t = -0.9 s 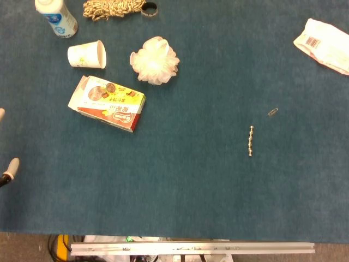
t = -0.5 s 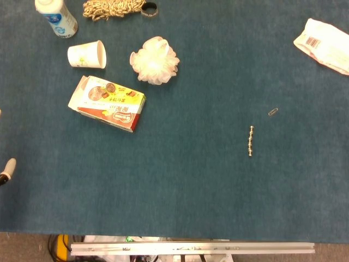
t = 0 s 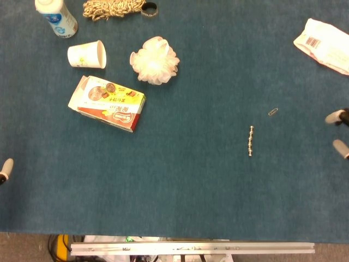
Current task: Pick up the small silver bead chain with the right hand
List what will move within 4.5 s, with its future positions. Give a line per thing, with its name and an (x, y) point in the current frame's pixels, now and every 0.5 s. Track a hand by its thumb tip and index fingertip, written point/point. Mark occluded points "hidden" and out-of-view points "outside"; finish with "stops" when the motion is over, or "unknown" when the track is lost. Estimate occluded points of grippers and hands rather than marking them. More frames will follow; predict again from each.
small silver bead chain: (251, 141) (251, 141) (251, 141) (251, 141) (251, 141) (250, 141) (248, 141) (253, 135) (263, 126) (275, 117)
left hand: (10, 160)/(0, 112) (8, 162)/(0, 113) (6, 164)/(0, 114) (5, 164)/(0, 115) (3, 164)/(0, 115) (1, 165)/(0, 116) (0, 165)/(0, 116) (1, 164)/(0, 115) (4, 163)/(0, 114) (8, 163)/(0, 114)
right hand: (335, 142)/(327, 120) (294, 148)/(280, 132) (271, 151)/(256, 138) (259, 151)/(244, 140) (254, 151)/(242, 143) (251, 150)/(242, 144) (249, 149)/(240, 144) (251, 144)/(245, 138) (261, 135)/(257, 128) (273, 127)/(270, 118)

